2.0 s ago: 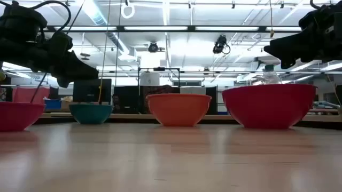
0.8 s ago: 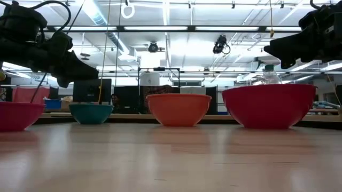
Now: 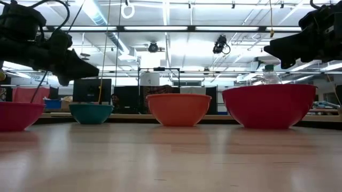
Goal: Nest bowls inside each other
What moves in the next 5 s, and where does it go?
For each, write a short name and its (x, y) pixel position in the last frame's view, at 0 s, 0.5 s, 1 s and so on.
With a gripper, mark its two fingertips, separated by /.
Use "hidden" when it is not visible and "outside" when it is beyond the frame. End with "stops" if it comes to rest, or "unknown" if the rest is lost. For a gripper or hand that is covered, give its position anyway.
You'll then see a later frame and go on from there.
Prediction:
orange bowl: (179, 109) (179, 109) (179, 109) (179, 109) (179, 109) (179, 109) (179, 109) (179, 109) (178, 86) (219, 61) (255, 79)
robot's left gripper: (98, 73)/(99, 70) (95, 26)/(94, 19) (79, 3)/outside (105, 24)/(106, 17) (114, 15)/(115, 8) (112, 29)/(115, 23) (107, 44)/(113, 35) (108, 43)/(113, 35) (109, 39)/(115, 31) (109, 39)/(115, 31) (112, 37)/(116, 26)
robot's right gripper: (270, 44)/(264, 50) (267, 42)/(262, 47) (260, 17)/(259, 26) (207, 22)/(210, 29) (178, 5)/(179, 12) (178, 63)/(176, 67) (183, 99)/(180, 97) (180, 111)/(179, 110) (177, 91)/(177, 91) (218, 57)/(218, 57) (256, 76)/(256, 76)

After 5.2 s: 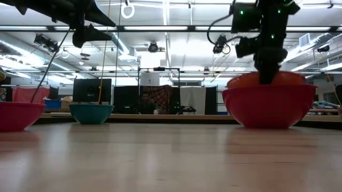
lime green bowl: hidden hidden hidden hidden hidden hidden hidden (85, 94) (160, 96) (183, 80) (197, 69)
robot's left gripper: (112, 38)/(115, 26) (111, 39)/(114, 27) (110, 42)/(112, 29) (113, 49)/(113, 35) (89, 45)/(77, 26) (8, 63)/outside outside (85, 105)/(86, 105) (132, 100)/(133, 100) (157, 87)/(157, 87) (162, 78)/(163, 77)
robot's right gripper: (261, 92)/(261, 92) (263, 100)/(263, 101) (251, 63)/(251, 65) (235, 44)/(236, 47) (216, 23)/(218, 29) (216, 23)/(218, 29) (215, 20)/(216, 26) (235, 31)/(234, 36) (212, 44)/(216, 51) (209, 47)/(214, 50) (206, 54)/(211, 55)

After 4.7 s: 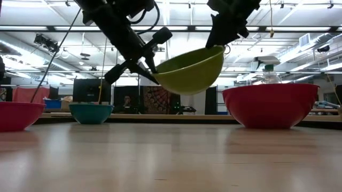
lime green bowl: (190, 71) (201, 68) (212, 66) (222, 63) (255, 78) (281, 90) hidden hidden hidden hidden hidden
teal bowl: (91, 114) (91, 114) (91, 114) (91, 114) (91, 114) (91, 114) (91, 114) (91, 114) (91, 114) (115, 102) (156, 82)
robot's left gripper: (161, 82)/(161, 82) (163, 77)/(163, 77) (163, 78)/(171, 70) (160, 65)/(174, 49) (132, 61)/(143, 50) (101, 81)/(108, 78) (94, 83)/(99, 84) (96, 86)/(97, 88) (89, 104)/(86, 111) (85, 115)/(84, 117) (157, 76)/(157, 76)
robot's right gripper: (207, 49)/(212, 51) (206, 57)/(210, 58) (205, 60)/(206, 60) (230, 52)/(231, 52) (281, 53)/(283, 53) (285, 81)/(290, 81) (292, 72)/(302, 71) (281, 70)/(290, 71) (266, 50)/(275, 53) (259, 50)/(267, 53) (254, 45)/(264, 51)

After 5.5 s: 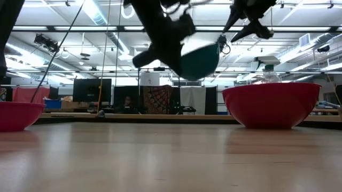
teal bowl: (197, 62) (192, 71) (195, 67) (201, 65) (219, 64) (252, 71) (274, 81) hidden hidden hidden hidden
small pink bowl: (12, 116) (12, 116) (12, 116) (12, 116) (12, 116) (12, 116) (12, 116) (12, 116) (18, 116) (67, 105) (164, 65)
robot's left gripper: (181, 73)/(181, 73) (175, 77)/(175, 77) (180, 72)/(180, 73) (188, 64)/(184, 71) (191, 48)/(188, 62) (159, 62)/(156, 66) (115, 81)/(99, 77) (65, 90)/(39, 82) (43, 113)/(22, 113) (79, 103)/(78, 103) (152, 72)/(152, 72)
robot's right gripper: (223, 32)/(231, 42) (206, 48)/(214, 56) (204, 63)/(210, 67) (208, 66)/(210, 67) (223, 68)/(225, 69) (265, 63)/(267, 64) (279, 92)/(281, 92) (275, 74)/(282, 74) (255, 41)/(262, 43) (238, 34)/(245, 39) (213, 31)/(221, 36)

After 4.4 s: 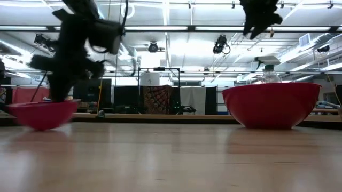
small pink bowl: (43, 115) (162, 68) (172, 54) (180, 42) (182, 39) (182, 39) (184, 39) (184, 39) (188, 36) (212, 54) (244, 64)
robot's left gripper: (56, 108)/(56, 108) (148, 75)/(148, 74) (164, 63)/(165, 63) (168, 51)/(168, 51) (170, 49)/(170, 49) (170, 49)/(170, 49) (170, 49)/(172, 47) (170, 49)/(177, 41) (169, 47)/(177, 39) (171, 44)/(182, 32) (160, 43)/(172, 32)
robot's right gripper: (245, 36)/(251, 40) (215, 33)/(223, 39) (194, 27)/(202, 29) (191, 34)/(198, 33) (189, 37)/(195, 36) (190, 37)/(195, 37) (192, 37)/(194, 37) (191, 37)/(193, 37) (197, 35)/(198, 35) (216, 52)/(217, 51) (254, 61)/(255, 61)

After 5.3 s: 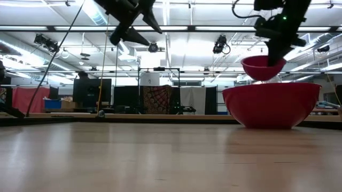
small pink bowl: (263, 68) (278, 86) (280, 92) hidden hidden hidden hidden hidden hidden hidden hidden
robot's left gripper: (151, 43)/(163, 33) (139, 41)/(150, 30) (135, 39)/(145, 27) (136, 38)/(146, 26) (127, 35)/(134, 25) (126, 30)/(131, 22) (126, 30)/(131, 22) (115, 16)/(118, 6) (102, 36)/(103, 24) (95, 61)/(97, 50) (94, 71)/(97, 59)
robot's right gripper: (267, 67)/(268, 67) (285, 86)/(286, 86) (283, 89)/(285, 89) (278, 91)/(284, 92) (283, 76)/(291, 77) (286, 94)/(294, 94) (285, 82)/(292, 81) (266, 43)/(271, 48) (276, 23)/(278, 31) (279, 32)/(281, 39) (264, 43)/(264, 49)

